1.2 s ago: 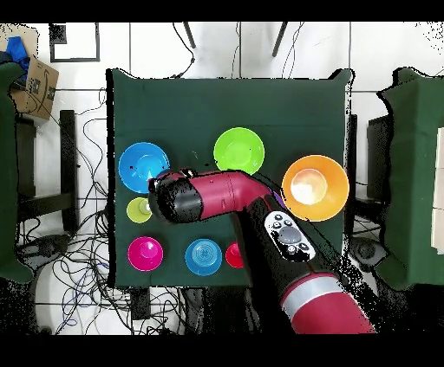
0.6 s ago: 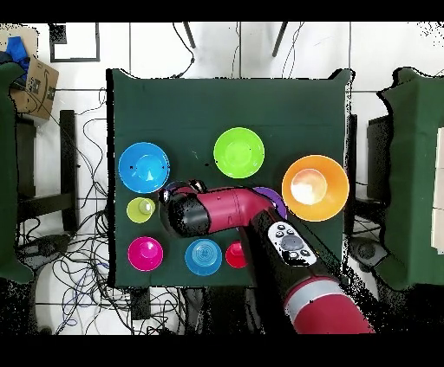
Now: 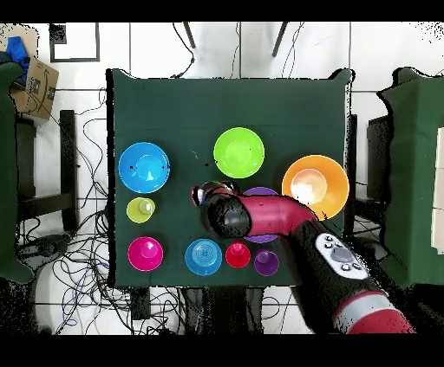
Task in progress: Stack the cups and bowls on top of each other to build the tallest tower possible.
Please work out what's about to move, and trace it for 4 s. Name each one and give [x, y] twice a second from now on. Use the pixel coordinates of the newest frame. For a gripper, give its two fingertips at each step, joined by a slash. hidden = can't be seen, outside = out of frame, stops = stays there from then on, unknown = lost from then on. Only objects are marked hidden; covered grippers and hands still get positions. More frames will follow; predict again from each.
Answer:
purple bowl: [260, 215] [260, 215] [260, 215] [260, 215] [260, 215] [254, 208] [243, 204] [241, 205] [244, 203]
gripper: [204, 185]/[217, 183] [233, 188]/[246, 188] [244, 198]/[256, 198] [240, 196]/[252, 195] [234, 202]/[246, 200] [222, 203]/[233, 200] [214, 206]/[225, 201] [214, 222]/[226, 219] [231, 230]/[244, 229]

